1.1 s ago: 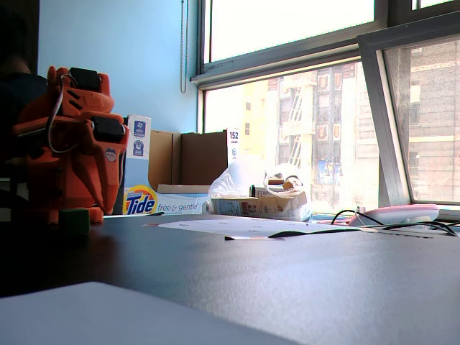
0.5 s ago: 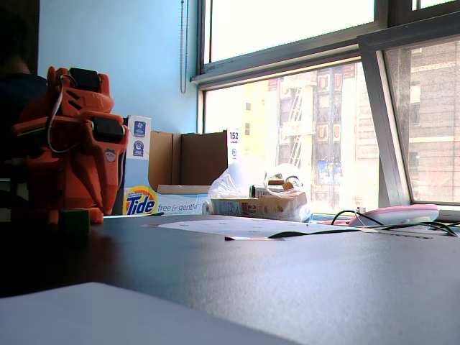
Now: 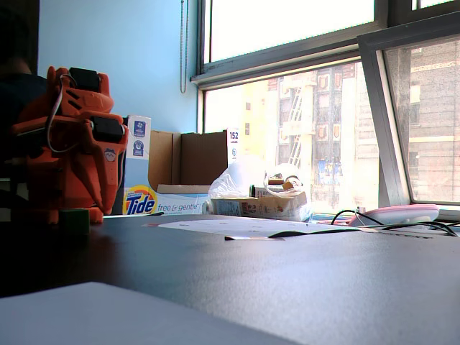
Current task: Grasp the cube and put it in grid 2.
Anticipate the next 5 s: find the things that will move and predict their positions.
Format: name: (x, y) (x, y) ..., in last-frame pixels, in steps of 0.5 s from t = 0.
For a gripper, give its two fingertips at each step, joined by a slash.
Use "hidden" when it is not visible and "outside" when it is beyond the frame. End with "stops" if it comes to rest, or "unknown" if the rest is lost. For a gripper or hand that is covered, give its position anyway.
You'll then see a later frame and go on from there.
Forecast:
green cube: (74, 222) (74, 222) (74, 222) (74, 222) (74, 222) (74, 222) (74, 222) (80, 212) (109, 165) (192, 130) (256, 137)
orange robot gripper: (105, 213)/(109, 213) (105, 213)/(109, 213) (105, 213)/(109, 213) (95, 208)/(103, 202) (78, 201)/(94, 183) (68, 212)/(79, 203) (65, 222)/(69, 219) (67, 213)/(67, 214) (92, 168)/(98, 164) (173, 134)/(190, 126) (238, 140)/(260, 134)

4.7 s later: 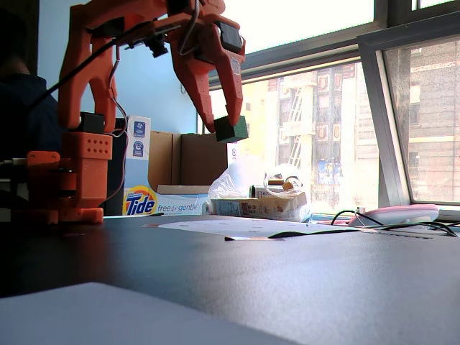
green cube: (231, 129) (272, 142) (276, 168) (279, 194) (283, 220) stops
orange robot gripper: (213, 132)/(234, 125) (254, 144)/(277, 139) (259, 170)/(282, 167) (264, 195)/(287, 195) (269, 221)/(292, 223) (269, 173)/(304, 167) (242, 113)/(282, 103) (129, 43)/(155, 35) (115, 131)/(141, 103) (119, 199)/(144, 174) (115, 220)/(123, 211)

